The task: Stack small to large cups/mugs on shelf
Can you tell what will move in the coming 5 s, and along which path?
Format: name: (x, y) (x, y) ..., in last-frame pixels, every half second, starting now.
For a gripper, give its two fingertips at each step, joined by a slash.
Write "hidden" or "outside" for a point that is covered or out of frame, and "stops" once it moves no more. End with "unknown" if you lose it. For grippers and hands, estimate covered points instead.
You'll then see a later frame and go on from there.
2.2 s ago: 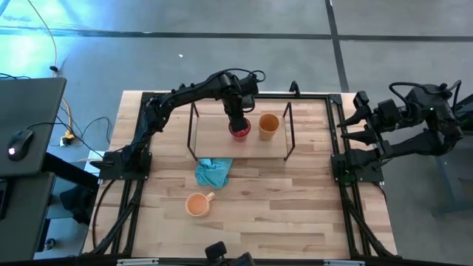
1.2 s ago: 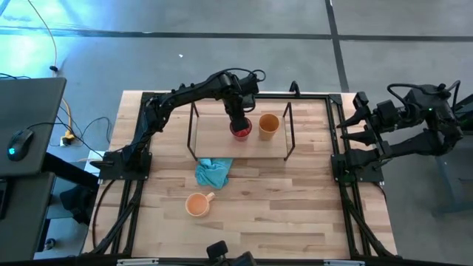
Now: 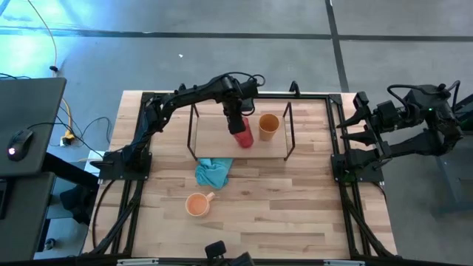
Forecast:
robot's left gripper: (235, 119)/(236, 121) (234, 120)/(234, 120) (230, 118)/(230, 118) (225, 121)/(225, 121) (229, 117)/(229, 117) (230, 120)/(230, 120) (230, 119)/(230, 119) (230, 119)/(230, 119) (225, 126)/(225, 126) stops

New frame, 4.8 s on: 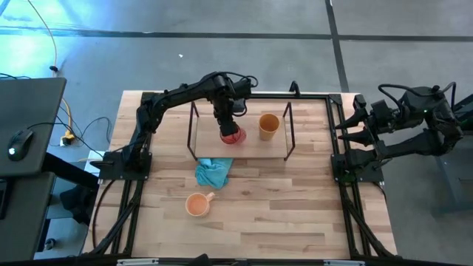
robot's left gripper: (225, 124)/(225, 124) (225, 125)/(225, 125) (225, 124)/(225, 124) (225, 124)/(225, 124) (224, 122)/(225, 124) (224, 122)/(225, 125) (223, 119)/(224, 122) (222, 122)/(223, 125) (213, 137)/(213, 141) (205, 168)/(205, 172) (202, 185)/(202, 189)
robot's right gripper: (336, 137)/(333, 129) (336, 138)/(333, 130) (336, 138)/(333, 130) (336, 138)/(333, 130) (336, 138)/(333, 130) (336, 138)/(333, 130) (336, 138)/(333, 131) (338, 141)/(334, 133) (338, 141)/(334, 133) (333, 141)/(329, 133) (307, 153)/(304, 146)

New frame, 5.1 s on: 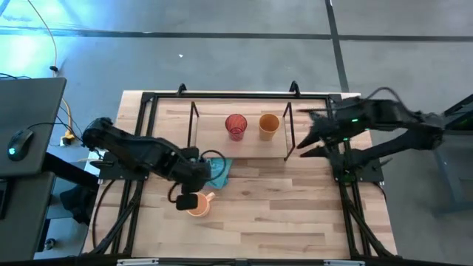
robot's left gripper: (201, 183)/(201, 187) (187, 175)/(188, 180) (186, 198)/(187, 202) (190, 210)/(192, 214) (183, 212)/(185, 215) (178, 211)/(181, 214) (182, 208)/(185, 211) (178, 212)/(181, 215) (182, 210)/(186, 212) (186, 201)/(189, 202) (188, 203)/(191, 205)
robot's right gripper: (300, 156)/(297, 149) (269, 169)/(266, 162) (251, 174)/(248, 168) (241, 183)/(237, 177) (228, 189)/(224, 183) (218, 195)/(214, 189) (215, 201)/(212, 195) stops

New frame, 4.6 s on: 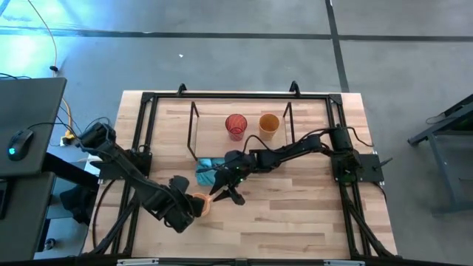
peach mug with handle: (200, 205) (200, 208) (202, 210) (210, 202) (215, 198) (215, 199) (216, 199) (216, 199) (216, 199) (217, 198) (220, 195)
robot's left gripper: (187, 199)/(190, 200) (190, 206)/(193, 207) (190, 208)/(191, 208) (201, 195)/(201, 195) (209, 190)/(211, 192) (203, 192)/(207, 197) (193, 204)/(198, 210) (193, 210)/(199, 214) (200, 213)/(206, 216) (201, 206)/(208, 209) (202, 198)/(208, 201)
robot's right gripper: (213, 202)/(209, 196) (214, 204)/(211, 199) (219, 200)/(215, 195) (229, 189)/(225, 183) (237, 189)/(233, 184) (242, 188)/(238, 184) (239, 199)/(234, 195) (236, 198)/(232, 193) (236, 201)/(232, 196) (234, 206)/(231, 201) (232, 206)/(228, 201)

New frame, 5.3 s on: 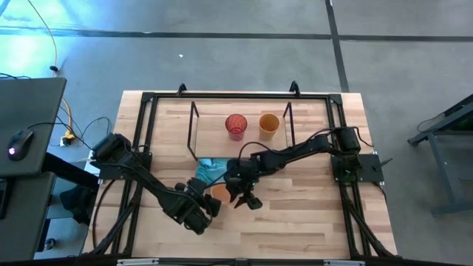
peach mug with handle: (222, 194) (222, 194) (220, 193) (220, 193) (220, 195) (222, 196) (226, 193) (228, 194) (229, 197) stops
robot's left gripper: (204, 193)/(210, 196) (206, 201)/(212, 204) (205, 197)/(211, 200) (203, 203)/(209, 206) (206, 206)/(212, 209) (206, 205)/(211, 207) (210, 196)/(216, 199) (211, 197)/(217, 199) (215, 204)/(220, 207) (213, 202)/(219, 205) (210, 197)/(216, 199)
robot's right gripper: (234, 208)/(230, 203) (236, 207)/(233, 202) (231, 208)/(227, 203) (233, 207)/(230, 202) (232, 186)/(229, 181) (234, 187)/(231, 182) (240, 195)/(236, 190) (243, 196)/(239, 191) (245, 191)/(242, 187) (247, 197)/(243, 192) (242, 200)/(238, 195)

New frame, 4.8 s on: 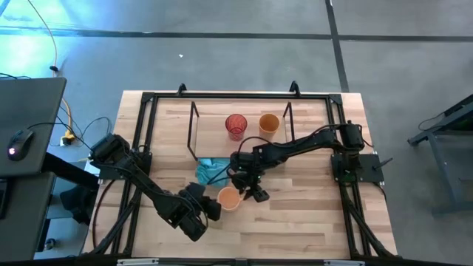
robot's left gripper: (210, 198)/(216, 200) (212, 207)/(218, 210) (209, 211)/(215, 214) (210, 207)/(215, 210) (206, 202)/(212, 204) (202, 203)/(208, 205) (207, 195)/(213, 197) (207, 192)/(213, 194) (206, 191)/(212, 194) (202, 194)/(208, 196) (192, 199)/(199, 201)
robot's right gripper: (243, 200)/(239, 195) (242, 200)/(238, 195) (241, 201)/(237, 196) (236, 201)/(232, 196) (232, 196)/(229, 191) (238, 194)/(235, 189) (237, 186)/(234, 181) (243, 189)/(239, 184) (240, 191)/(236, 186) (239, 194)/(235, 188) (238, 196)/(235, 191)

